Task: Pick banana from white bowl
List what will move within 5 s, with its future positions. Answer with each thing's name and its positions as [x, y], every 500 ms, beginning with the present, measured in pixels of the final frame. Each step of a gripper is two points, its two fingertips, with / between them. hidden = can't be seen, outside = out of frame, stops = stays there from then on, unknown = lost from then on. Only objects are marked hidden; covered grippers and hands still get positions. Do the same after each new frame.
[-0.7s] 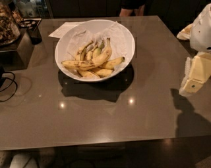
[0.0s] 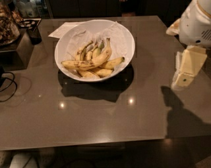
robot gripper: [176, 89]/[167, 32] [172, 86]/[162, 30] [167, 84]/[156, 29] [155, 77]/[142, 25] [146, 73]/[132, 23] [140, 71]/[125, 22] [129, 67]/[112, 20] [120, 63]/[103, 21] [114, 62]/[99, 27] [108, 60]/[96, 36] [104, 61]/[95, 45]

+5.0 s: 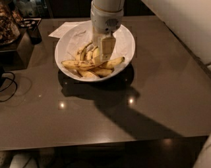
brown-spotted yellow banana: [91, 61] [91, 61] [91, 61] [91, 61] [91, 61] [91, 61] [92, 61] [93, 61] [94, 60] [94, 56] [92, 51]
robot gripper: [104, 61]/[95, 45] [102, 63]/[93, 48] [101, 65]/[91, 51] [100, 67]/[90, 54] [100, 70]/[91, 57] [100, 71]/[92, 59] [100, 71]/[94, 60] [100, 69]/[95, 60] [102, 68]/[97, 59] [102, 65]/[98, 56] [101, 60]/[96, 52]

